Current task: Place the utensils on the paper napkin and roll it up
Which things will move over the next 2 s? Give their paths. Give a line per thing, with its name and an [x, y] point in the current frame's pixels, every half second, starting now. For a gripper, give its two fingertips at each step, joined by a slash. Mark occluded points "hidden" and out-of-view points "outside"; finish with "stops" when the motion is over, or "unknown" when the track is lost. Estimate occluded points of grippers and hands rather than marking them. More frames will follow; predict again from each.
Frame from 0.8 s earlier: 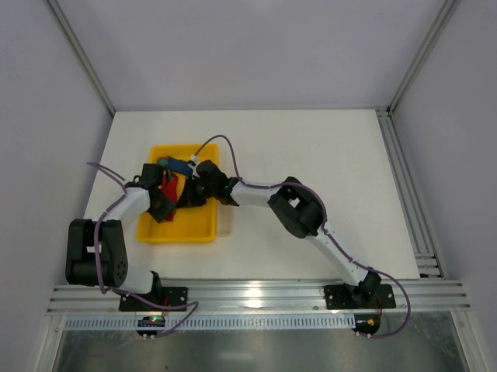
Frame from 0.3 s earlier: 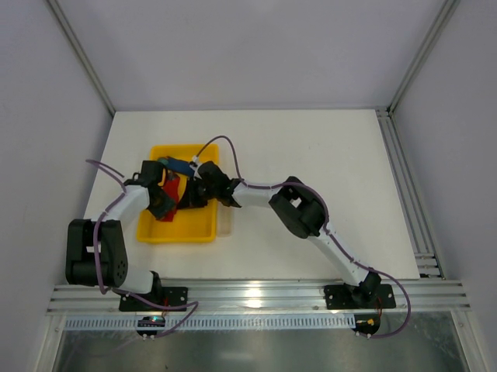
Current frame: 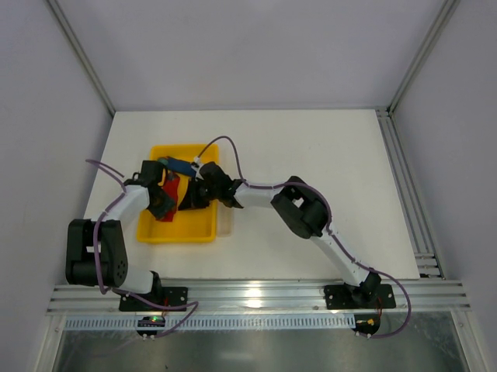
robot's left gripper: [166, 216]/[171, 211] [165, 212]/[171, 207] [165, 208]/[171, 203] [170, 188]/[189, 175] [207, 197]/[230, 195]
robot's right gripper: [180, 210]/[181, 210] [181, 205]/[182, 205] [183, 201]/[184, 201] [193, 195]/[208, 194] [262, 191]/[288, 191]

